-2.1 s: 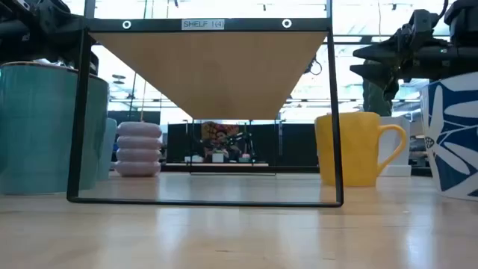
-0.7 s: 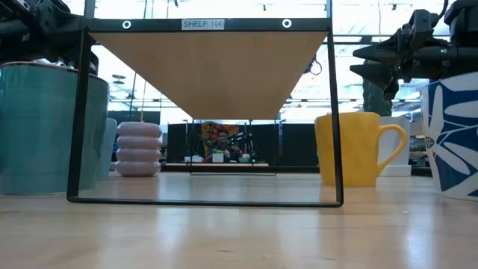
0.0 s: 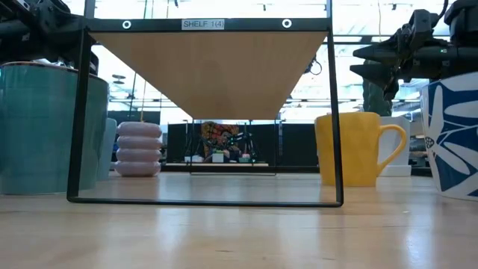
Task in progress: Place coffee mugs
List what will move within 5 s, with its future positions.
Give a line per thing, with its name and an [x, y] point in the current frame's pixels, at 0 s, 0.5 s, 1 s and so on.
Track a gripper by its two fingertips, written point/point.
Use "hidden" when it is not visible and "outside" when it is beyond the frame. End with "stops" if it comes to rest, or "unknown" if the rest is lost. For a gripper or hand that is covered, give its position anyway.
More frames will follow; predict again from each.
yellow mug: [356, 149] [356, 149] [356, 149] [356, 149] [356, 149] [356, 149] [356, 149] [356, 149] [356, 149] [354, 149] [342, 149]
robot's left gripper: [109, 29]/[107, 27] [110, 20]/[108, 18] [109, 6]/[107, 3] [115, 15]/[114, 13] [125, 41]/[125, 41] [128, 27]/[128, 26] [141, 38]/[141, 36] [141, 33]/[140, 26] [142, 35]/[141, 29] stops
robot's right gripper: [351, 55]/[348, 68] [351, 54]/[348, 68] [352, 51]/[348, 66] [344, 43]/[341, 56] [329, 56]/[328, 64] [338, 52]/[336, 60] [355, 72]/[352, 80] [378, 89]/[373, 96] [400, 121]/[396, 126] [386, 142]/[383, 145] [369, 146]/[366, 147]

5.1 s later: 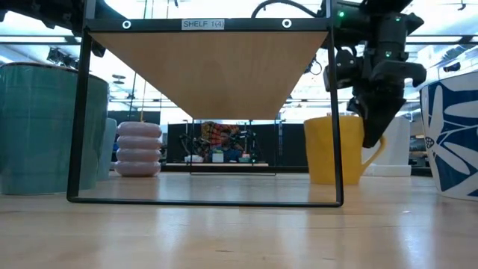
yellow mug: [341, 149] [334, 135] [318, 94] [302, 66] hidden hidden hidden hidden hidden hidden hidden
robot's left gripper: [141, 37]/[140, 31] [141, 38]/[140, 31] [141, 38]/[140, 31] [140, 42]/[139, 38] [140, 51]/[140, 49] [140, 51]/[140, 49] [140, 51]/[140, 49] [138, 54]/[138, 52] [137, 56]/[137, 54] [140, 52]/[140, 48] [141, 52]/[140, 45]
robot's right gripper: [367, 147]/[365, 147] [357, 131]/[355, 132] [337, 85]/[336, 86] [307, 62]/[306, 63] [282, 71]/[281, 73] [277, 76]/[276, 78] [275, 76]/[274, 78] [274, 82]/[274, 84] [277, 84]/[276, 86] [277, 82]/[275, 87] [282, 62]/[280, 71]

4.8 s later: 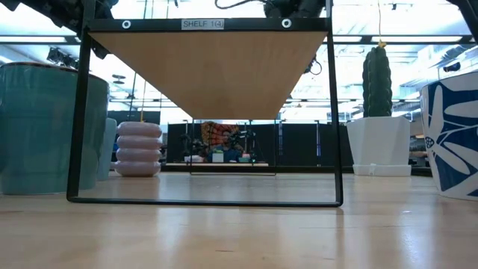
pink ribbed mug: [136, 149] [136, 149] [136, 149] [136, 149] [136, 149] [136, 149] [136, 149] [140, 137] [149, 105] [155, 81] hidden
robot's left gripper: [141, 53]/[139, 46] [141, 52]/[140, 46] [140, 62]/[140, 57] [121, 95]/[120, 92] [118, 115]/[117, 113] [115, 135]/[112, 134] [115, 137]/[114, 137] [123, 122]/[122, 122] [135, 93]/[134, 92] [140, 69]/[139, 68] [170, 63]/[169, 62]
robot's right gripper: [279, 72]/[277, 80] [295, 28]/[294, 39] outside/[313, 10] [313, 10]/[309, 23] outside/[309, 14] outside/[306, 9] outside/[304, 13] [314, 9]/[308, 24] [327, 10]/[320, 26] stops

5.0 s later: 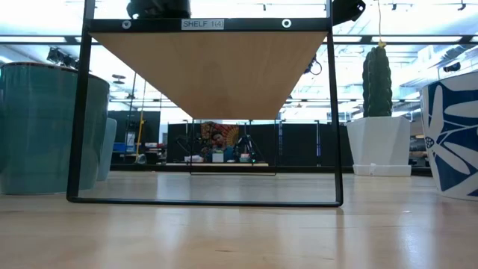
robot's left gripper: [170, 63]/[169, 62] [188, 75]/[187, 75] [192, 76]/[191, 75] [194, 76]/[193, 75] [194, 73]/[192, 71] [199, 44]/[198, 39] [177, 42]/[177, 36] [109, 68]/[106, 59] [75, 60]/[69, 50] [73, 75]/[70, 71] [66, 96]/[61, 94]
robot's right gripper: [329, 11]/[322, 26] [329, 10]/[321, 25] [328, 9]/[321, 24] [328, 8]/[320, 24] [328, 8]/[320, 24] [327, 28]/[320, 40] [319, 19]/[313, 34] [318, 17]/[311, 31] [312, 40]/[303, 50] [306, 38]/[297, 47] [305, 30]/[295, 42]

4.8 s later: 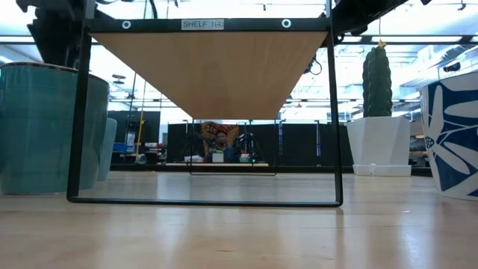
light blue mug: [90, 149] [90, 149] [90, 149] [90, 149] [92, 149] [96, 149] [98, 149] [103, 148] [108, 139] [111, 128] hidden
robot's left gripper: [62, 87]/[58, 83] [76, 102]/[71, 100] [98, 95]/[92, 93] [73, 93]/[68, 89] [52, 118]/[45, 115] [48, 134]/[44, 133] [59, 140]/[54, 138] [62, 146]/[59, 145] [65, 146]/[64, 145] [77, 117]/[76, 116] [112, 64]/[111, 63]
robot's right gripper: [306, 36]/[296, 46] [305, 30]/[295, 42] [304, 22]/[293, 36] [304, 20]/[293, 35] [302, 18]/[292, 33] [302, 16]/[291, 32] [302, 17]/[292, 32] [303, 17]/[292, 32] [304, 19]/[293, 35] [306, 23]/[295, 39] [323, 30]/[311, 47]

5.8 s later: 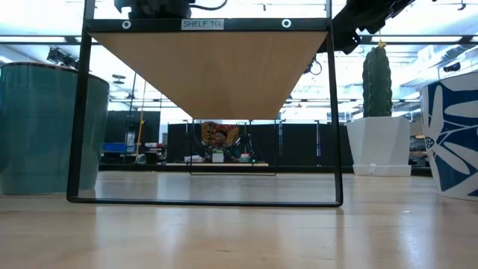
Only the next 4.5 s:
robot's left gripper: [154, 70]/[153, 68] [167, 76]/[166, 74] [175, 76]/[173, 75] [180, 76]/[178, 74] [182, 76]/[181, 74] [181, 71]/[178, 68] [172, 57]/[169, 52] [165, 52]/[164, 44] [165, 73]/[163, 66] [154, 76]/[149, 68]
robot's right gripper: [324, 32]/[313, 49] [324, 31]/[313, 49] [324, 31]/[313, 49] [324, 31]/[313, 49] [324, 31]/[313, 49] [324, 31]/[313, 49] [324, 33]/[313, 50] [336, 61]/[330, 74] [346, 43]/[343, 60] [363, 14]/[359, 41]

